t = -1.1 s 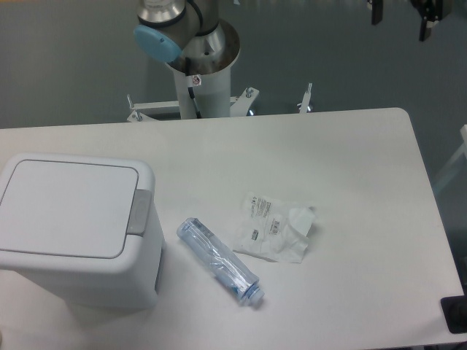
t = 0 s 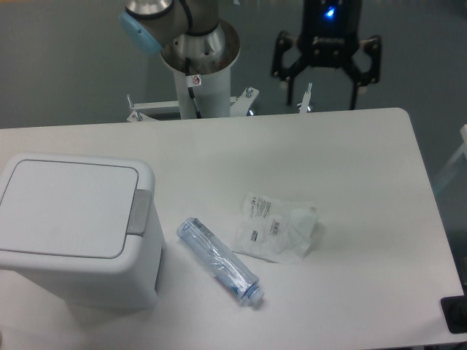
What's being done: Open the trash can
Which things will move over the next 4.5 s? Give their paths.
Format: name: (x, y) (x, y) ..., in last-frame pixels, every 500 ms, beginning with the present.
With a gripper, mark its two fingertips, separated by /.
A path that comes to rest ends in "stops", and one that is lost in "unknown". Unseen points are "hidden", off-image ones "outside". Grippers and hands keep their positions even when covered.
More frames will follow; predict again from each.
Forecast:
white trash can lid: (68, 209) (68, 209) (68, 209) (68, 209) (68, 209) (68, 209) (55, 202) (25, 186) (7, 182) (4, 188)
gripper: (353, 105)/(296, 101) (278, 149)/(219, 147) (230, 195)/(171, 193) (213, 209)/(155, 208) (199, 218)/(143, 216) (199, 218)/(143, 217) (198, 218)/(143, 218) (198, 218)/(143, 218) (200, 215)/(143, 214) (268, 199)/(213, 209)

